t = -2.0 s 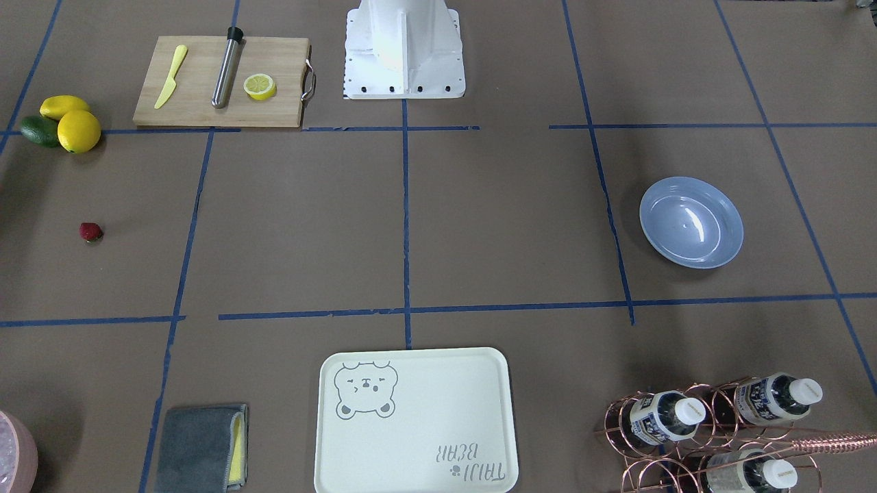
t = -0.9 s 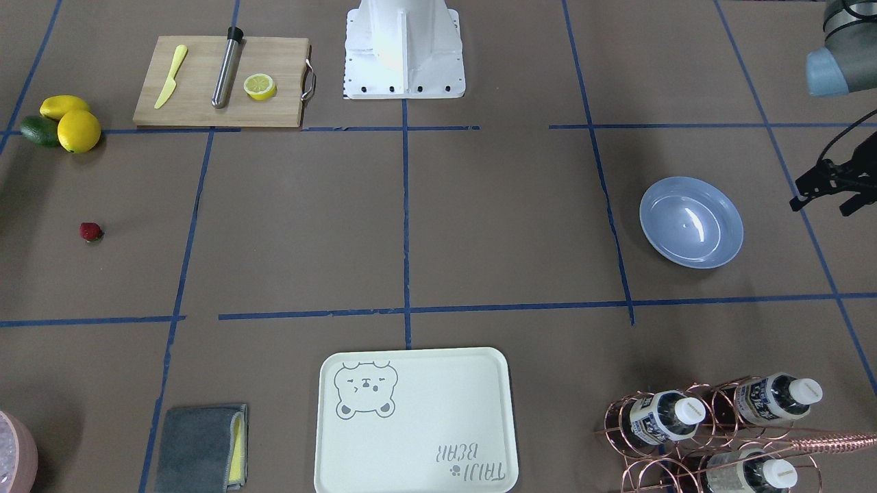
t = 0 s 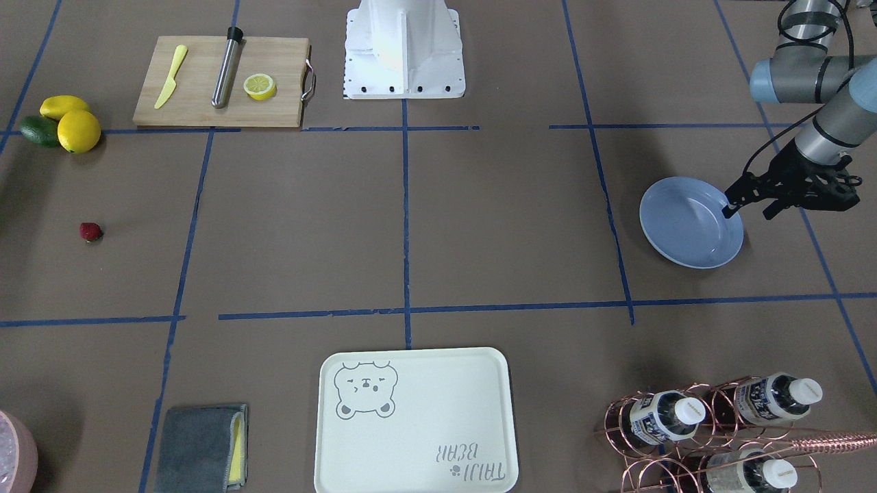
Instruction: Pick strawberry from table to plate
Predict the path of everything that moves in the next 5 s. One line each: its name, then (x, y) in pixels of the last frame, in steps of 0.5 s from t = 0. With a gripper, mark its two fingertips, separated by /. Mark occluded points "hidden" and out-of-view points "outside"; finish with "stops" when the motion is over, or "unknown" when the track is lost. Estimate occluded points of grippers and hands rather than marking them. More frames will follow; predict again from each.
light blue plate: (692, 222) (692, 222) (692, 222) (690, 221) (688, 220) (669, 225) (629, 239) (578, 248) (459, 232) (421, 225) (416, 223)
robot's left gripper: (764, 217)/(725, 215) (748, 223)/(722, 222) (740, 224)/(725, 223) (740, 224)/(726, 224) (733, 223)/(730, 223) (743, 216)/(741, 216) (740, 227)/(738, 228) (623, 232)/(621, 232) (496, 210)/(494, 211) (448, 200)/(446, 200) (454, 201)/(452, 201)

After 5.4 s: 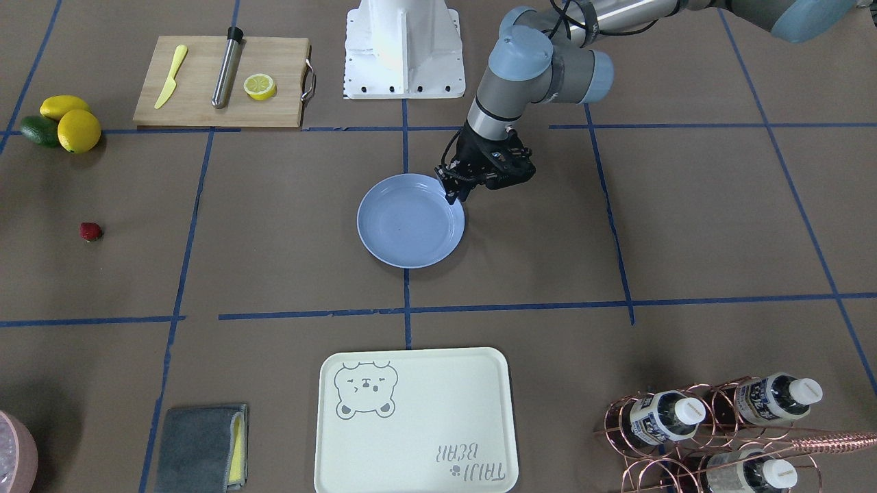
red strawberry: (90, 231) (90, 231) (90, 231) (90, 231) (90, 231) (90, 231) (90, 231) (93, 230) (97, 227) (101, 225) (164, 219)
robot's left gripper: (459, 198)/(450, 201) (478, 189)/(440, 196) (486, 187)/(446, 195) (490, 190)/(449, 197) (491, 190)/(449, 198) (491, 191)/(450, 198) (491, 191)/(450, 198) (492, 192)/(451, 199) (493, 192)/(452, 200) (498, 195)/(457, 203) (558, 213)/(511, 219)
robot's right gripper: outside outside (71, 219)/(18, 220) (103, 221)/(51, 221) (111, 231)/(63, 230) (115, 240)/(74, 240) (111, 236)/(71, 235) (110, 234)/(73, 233) (107, 236)/(80, 236) (111, 230)/(93, 230) (168, 225)/(151, 227)

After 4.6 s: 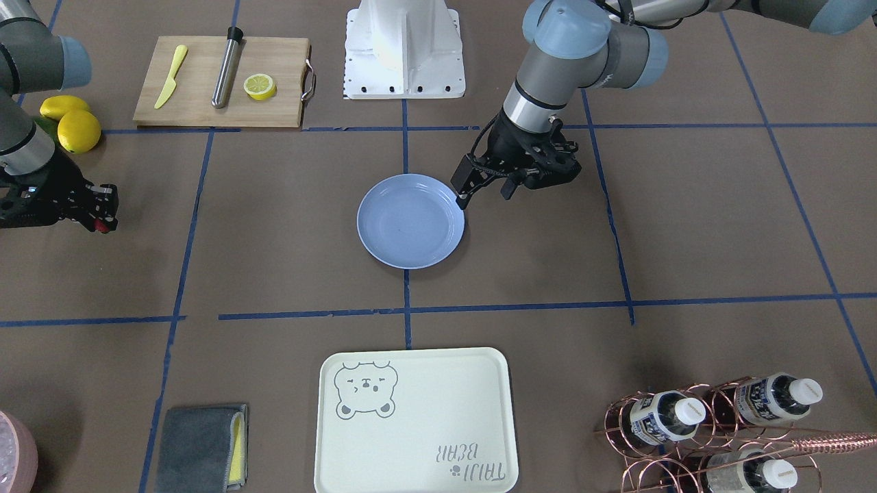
red strawberry: (101, 225) (175, 219) (261, 217) (349, 216) (412, 216) stops
robot's left gripper: (502, 196)/(460, 204) (571, 216)/(523, 221) (667, 233)/(614, 235) (758, 242)/(699, 241) (799, 243)/(737, 240) (815, 244)/(752, 241) (828, 246)/(764, 242) (871, 233)/(808, 228) outside/(850, 212) outside/(867, 201) outside
robot's right gripper: (114, 228)/(97, 229) (183, 224)/(166, 226) (320, 212)/(304, 213) (404, 212)/(388, 213) (421, 224)/(405, 224) (420, 226)/(404, 226) (434, 218)/(388, 217) (357, 203)/(303, 197) (189, 212)/(124, 213) outside outside

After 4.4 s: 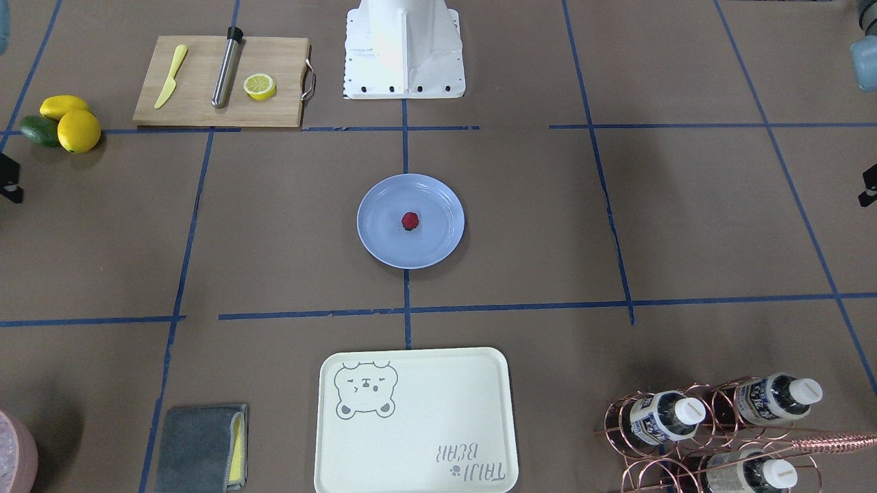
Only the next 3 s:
robot's left gripper: outside/(864, 203) outside outside outside outside outside outside
robot's right gripper: (15, 198)/outside outside outside outside outside stops

